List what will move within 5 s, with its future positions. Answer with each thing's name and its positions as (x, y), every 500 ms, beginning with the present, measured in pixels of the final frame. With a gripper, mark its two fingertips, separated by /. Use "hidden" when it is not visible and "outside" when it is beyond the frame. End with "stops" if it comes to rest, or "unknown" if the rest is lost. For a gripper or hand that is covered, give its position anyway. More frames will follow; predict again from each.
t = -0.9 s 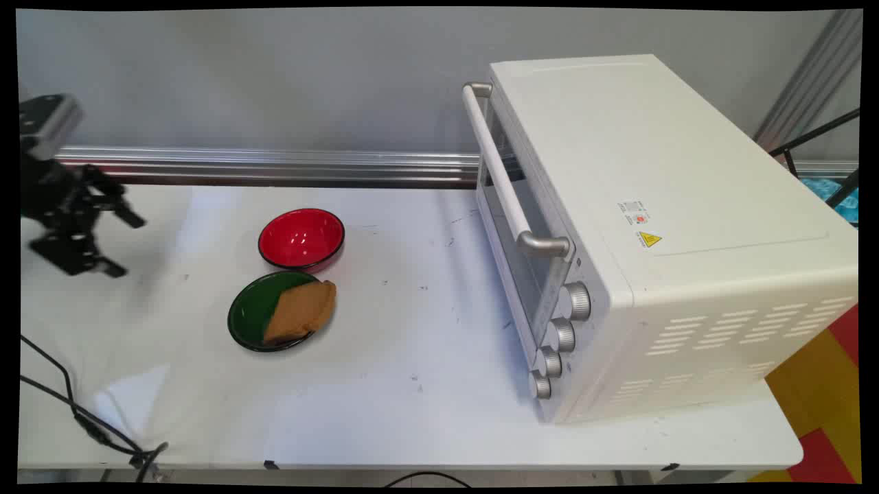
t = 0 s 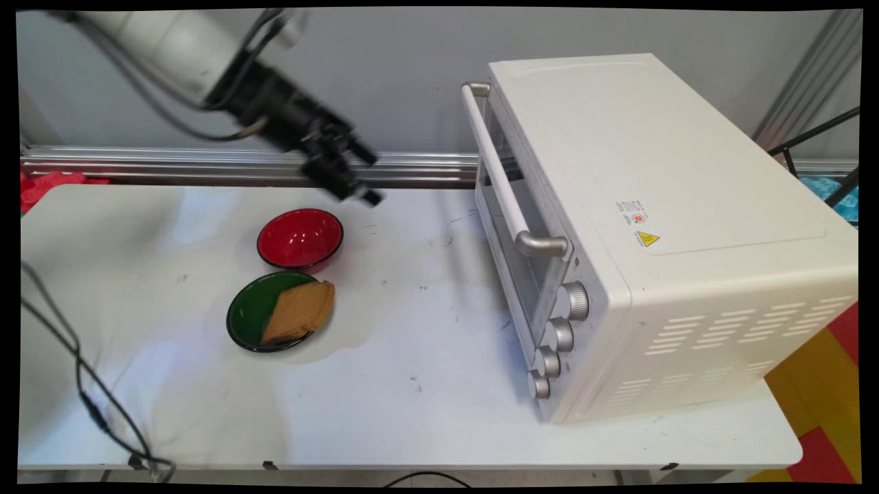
oven door with glass window and handle: (516, 220) (516, 220) (516, 220) (516, 220) (516, 220) (516, 220) (516, 220) (513, 220) (504, 220) (492, 221) (467, 231)
black robot gripper: (376, 202)/(374, 161) (464, 139)/(454, 98) (490, 121)/(478, 81) (494, 121)/(484, 87) (497, 126)/(490, 103) (503, 133)/(495, 114) (509, 142)/(499, 124) (505, 151)/(496, 134) (491, 161)/(483, 143) (470, 173)/(463, 155) (425, 196)/(422, 178)

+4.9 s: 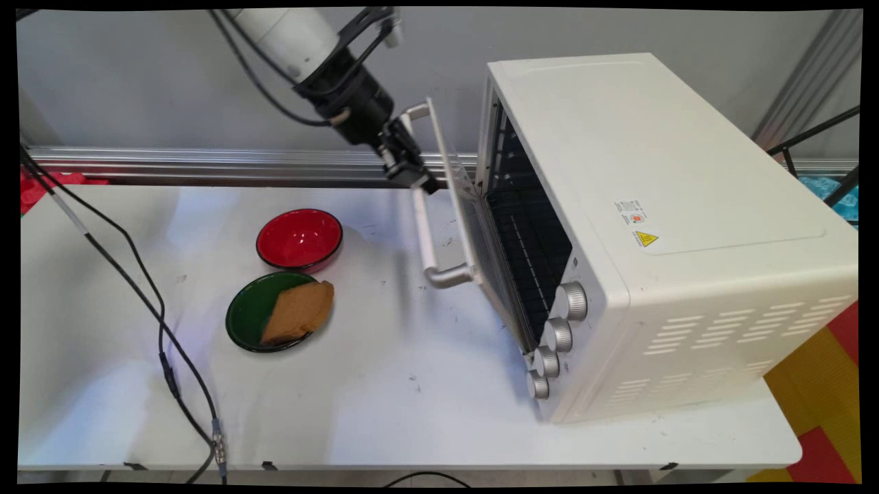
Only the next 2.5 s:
oven door with glass window and handle: (472, 228) (452, 239) (443, 248) (437, 255) (432, 261) (430, 265)
black robot gripper: (434, 189)/(430, 172) (402, 214)/(399, 195) (391, 231)/(390, 212) (382, 241)/(382, 222) (372, 248)/(373, 228) (367, 251)/(368, 232)

